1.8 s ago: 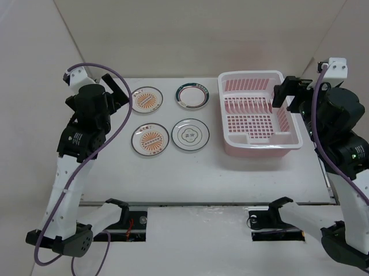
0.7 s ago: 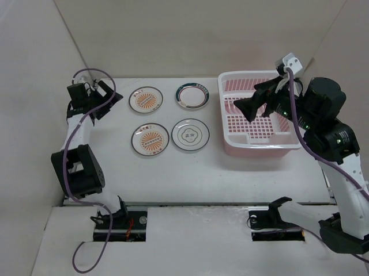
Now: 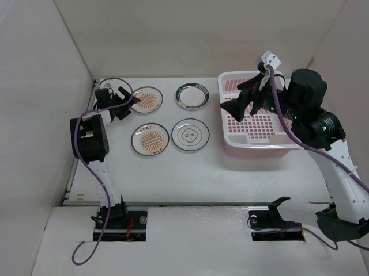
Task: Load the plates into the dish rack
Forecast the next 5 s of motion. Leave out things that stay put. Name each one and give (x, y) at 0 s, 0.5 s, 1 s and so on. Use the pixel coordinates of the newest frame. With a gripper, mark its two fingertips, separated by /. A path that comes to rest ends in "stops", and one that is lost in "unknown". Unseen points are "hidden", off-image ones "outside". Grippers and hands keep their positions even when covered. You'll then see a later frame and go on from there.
orange sunburst plate: (146, 99) (146, 99) (142, 90) (144, 85) (154, 96) (156, 106) (161, 105) (228, 68) (242, 82) (235, 94) (232, 95)
robot's left gripper: (130, 111)/(139, 100) (132, 106)/(136, 100) (132, 102)/(133, 101) (126, 84)/(126, 83) (136, 101)/(137, 100) (140, 106)/(141, 105) (138, 106)/(145, 97) (132, 89)/(145, 73) (129, 101)/(144, 88) (126, 105)/(142, 92) (124, 107)/(141, 95)
robot's right gripper: (220, 103)/(236, 86) (218, 99)/(235, 83) (217, 90)/(236, 78) (181, 120)/(193, 101) (162, 121)/(170, 100) (163, 118)/(167, 109) (164, 116)/(165, 114) (206, 85)/(208, 84) (243, 87)/(245, 87) (233, 97)/(235, 97) (231, 99)/(232, 99)

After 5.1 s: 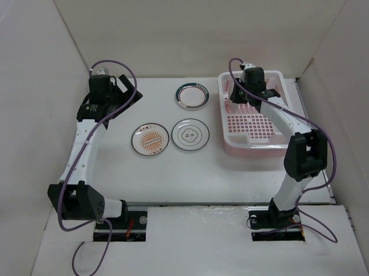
orange sunburst plate: (150, 139) (150, 139) (150, 139) (150, 139) (150, 139) (150, 139) (150, 139) (151, 136) (143, 132) (146, 117) (153, 109)
robot's left gripper: (124, 108)/(141, 95) (124, 108)/(141, 95) (124, 108)/(141, 96) (123, 114)/(140, 102) (127, 145)/(142, 131) (136, 158)/(146, 143) (139, 153)/(143, 145) (138, 148)/(139, 147) (130, 137)/(131, 136) (131, 118)/(131, 117) (141, 112)/(141, 111)
robot's right gripper: (230, 98)/(232, 98) (230, 98)/(232, 98) (230, 100)/(235, 100) (228, 96)/(243, 96) (227, 78)/(245, 74) (216, 85)/(228, 76) (215, 86)/(226, 76) (215, 85)/(226, 76) (196, 95)/(210, 81) (162, 133)/(169, 114) (162, 125)/(170, 106)

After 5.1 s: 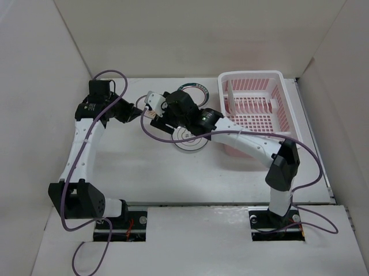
orange sunburst plate: (155, 108) (157, 111) (175, 95) (236, 70) (248, 80) (243, 94) (242, 97) stops
robot's left gripper: (141, 112)/(142, 111) (142, 108)/(143, 107) (139, 104)/(146, 85) (127, 120)/(142, 106) (122, 130)/(136, 116) (122, 129)/(137, 116) (123, 128)/(137, 115) (140, 125)/(155, 115) (157, 133)/(170, 123) (173, 129)/(183, 121) (176, 130)/(178, 129)
robot's right gripper: (162, 123)/(170, 106) (162, 122)/(162, 121) (170, 114)/(170, 114) (242, 68)/(242, 68) (246, 95)/(246, 95) (244, 98)/(244, 98) (241, 101)/(246, 101) (240, 93)/(258, 93) (241, 77)/(258, 74) (238, 79)/(254, 74) (239, 78)/(254, 73)

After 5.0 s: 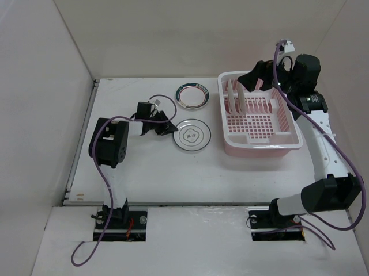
white plate with thin dark rings: (192, 135) (184, 128) (174, 123) (175, 121) (176, 118) (206, 98) (269, 63) (260, 88) (255, 93) (252, 96) (252, 97)
robot's left gripper: (176, 131)/(177, 130) (168, 126)/(169, 126) (158, 124)/(159, 124) (159, 119)/(160, 118) (158, 117)/(159, 116) (137, 104)/(148, 89) (126, 109)/(143, 97) (126, 108)/(144, 97) (127, 110)/(145, 99) (127, 110)/(145, 99) (132, 112)/(148, 102)
robot's right gripper: (239, 78)/(254, 73) (209, 92)/(226, 80) (182, 129)/(190, 110) (178, 136)/(183, 119) (178, 129)/(178, 128) (190, 109)/(191, 108) (266, 69)/(267, 69) (258, 88)/(259, 88) (254, 93)/(255, 93) (252, 97)/(253, 97) (249, 93)/(263, 93)

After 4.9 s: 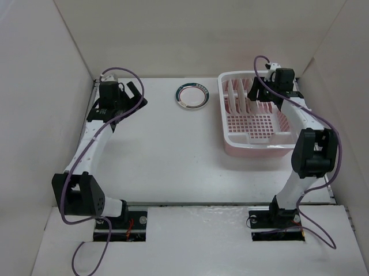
green-rimmed plate: (192, 96) (192, 96) (192, 96) (193, 96) (193, 97) (175, 104) (170, 113) (171, 116) (173, 116) (269, 52) (269, 84)
robot's left gripper: (129, 112)/(146, 101) (149, 117)/(162, 107) (169, 102)/(178, 92) (179, 99)/(185, 92) (182, 101)/(182, 100) (161, 104)/(162, 104) (157, 115)/(158, 114) (159, 116)/(160, 115) (151, 106)/(163, 89) (138, 107)/(155, 95) (137, 108)/(155, 98)
robot's right gripper: (248, 95)/(259, 96) (257, 74)/(276, 75) (235, 79)/(251, 73) (229, 86)/(245, 80) (224, 89)/(240, 82) (195, 120)/(209, 103) (180, 134)/(187, 114) (178, 126)/(180, 121) (178, 123)/(178, 121) (258, 64)/(260, 63) (265, 86)/(267, 86)

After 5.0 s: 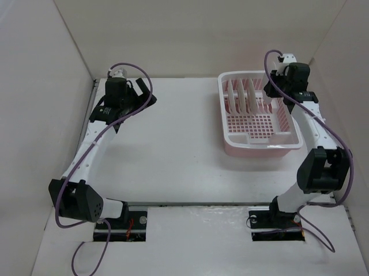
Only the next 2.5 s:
green-rimmed plate: (269, 85) (264, 94) (263, 96) stops
robot's left gripper: (137, 108)/(155, 98) (138, 108)/(156, 99) (138, 110)/(156, 101) (138, 110)/(157, 102) (132, 96)/(151, 86) (93, 74)/(113, 55)
robot's right gripper: (265, 88)/(267, 88) (262, 96)/(263, 96) (261, 99)/(262, 99) (259, 93)/(271, 93) (269, 69)/(292, 71) (283, 80)/(311, 82)

